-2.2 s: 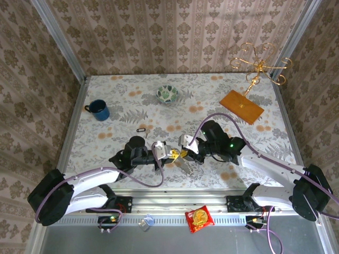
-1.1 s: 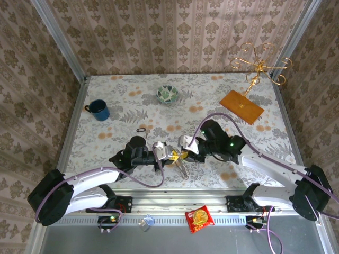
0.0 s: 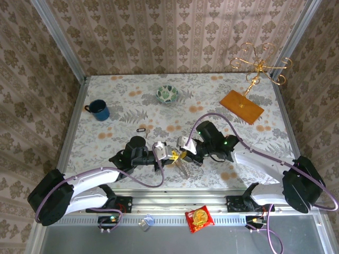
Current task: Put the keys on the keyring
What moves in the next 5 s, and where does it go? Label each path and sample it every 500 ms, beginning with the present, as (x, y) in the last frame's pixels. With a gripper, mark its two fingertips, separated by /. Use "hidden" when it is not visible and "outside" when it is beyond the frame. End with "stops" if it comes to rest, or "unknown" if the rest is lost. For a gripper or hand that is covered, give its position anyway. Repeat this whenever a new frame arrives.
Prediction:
large metal keyring plate with small rings: (179, 162) (177, 160) (176, 159) (176, 160) (178, 158) (178, 158) (180, 158) (170, 161) (148, 165) (165, 163) (176, 161)
key with green tag: (181, 157) (181, 159) (181, 160) (181, 158) (182, 155) (182, 154) (182, 155) (172, 157) (159, 157) (181, 156) (195, 158)
robot's left gripper: (178, 156)/(178, 156) (177, 156)/(177, 156) (178, 155)/(178, 155) (178, 154)/(178, 154) (177, 152)/(177, 152) (177, 152)/(177, 153) (170, 142)/(175, 155) (124, 124)/(139, 128) (113, 127)/(128, 127) (116, 127)/(131, 127) (118, 127)/(133, 128)
robot's right gripper: (181, 157)/(181, 157) (185, 159)/(186, 152) (181, 160)/(182, 154) (179, 157)/(180, 152) (182, 154)/(182, 154) (182, 152)/(182, 152) (183, 153)/(184, 152) (166, 157)/(166, 157) (157, 155)/(157, 154) (182, 155)/(182, 155) (197, 159)/(197, 157)

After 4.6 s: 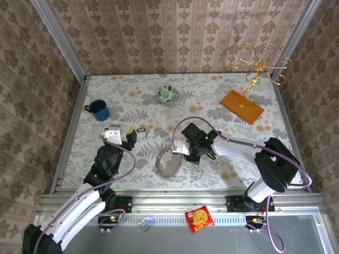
large metal keyring plate with small rings: (169, 163) (176, 161) (176, 161) (176, 161) (176, 161) (176, 161) (176, 161) (174, 162) (172, 159) (172, 154) (171, 154)
key with green tag: (185, 156) (195, 158) (196, 159) (196, 159) (196, 159) (196, 159) (196, 159) (196, 159) (191, 161) (177, 164) (169, 167)
robot's left gripper: (116, 126)/(131, 127) (119, 127)/(134, 128) (127, 122)/(141, 125) (134, 127)/(147, 129) (143, 145)/(154, 146) (121, 145)/(132, 140) (117, 147)/(128, 141) (118, 148)/(128, 142) (121, 143)/(132, 139) (139, 131)/(147, 136) (159, 142)/(162, 149)
robot's right gripper: (185, 156)/(185, 156) (199, 161)/(199, 157) (196, 145)/(198, 140) (188, 143)/(193, 142) (178, 146)/(182, 145) (167, 168)/(169, 164) (163, 171)/(165, 168) (164, 171)/(164, 171) (162, 162)/(162, 162) (170, 144)/(170, 144) (169, 147)/(169, 147)

